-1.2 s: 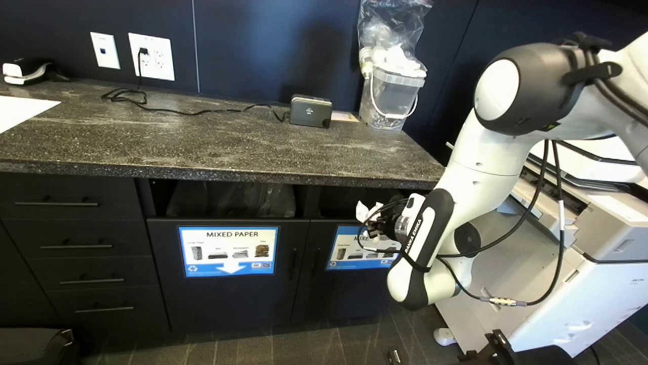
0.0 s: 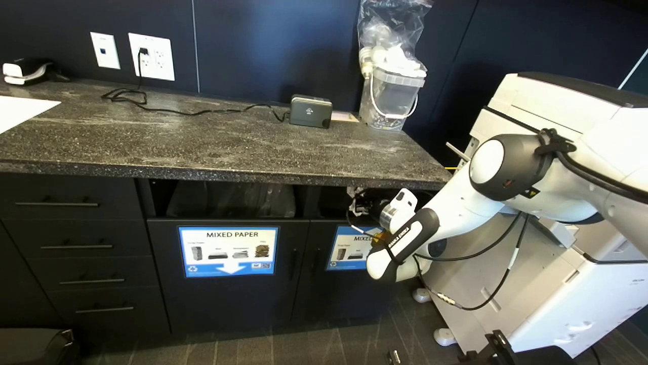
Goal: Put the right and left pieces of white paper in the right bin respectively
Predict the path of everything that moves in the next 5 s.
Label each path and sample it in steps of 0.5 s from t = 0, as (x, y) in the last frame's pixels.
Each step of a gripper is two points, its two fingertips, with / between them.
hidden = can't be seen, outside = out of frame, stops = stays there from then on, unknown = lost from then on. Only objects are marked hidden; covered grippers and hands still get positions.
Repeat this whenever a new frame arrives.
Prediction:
gripper: (357, 195)/(355, 195) (355, 190)/(352, 191) (362, 190)/(348, 194) (366, 199)/(347, 202) (370, 206)/(350, 207) (375, 208)/(353, 211) (382, 199)/(359, 206) (397, 216)/(373, 225) (417, 222)/(389, 233) (425, 210)/(397, 220) (445, 220)/(416, 230)

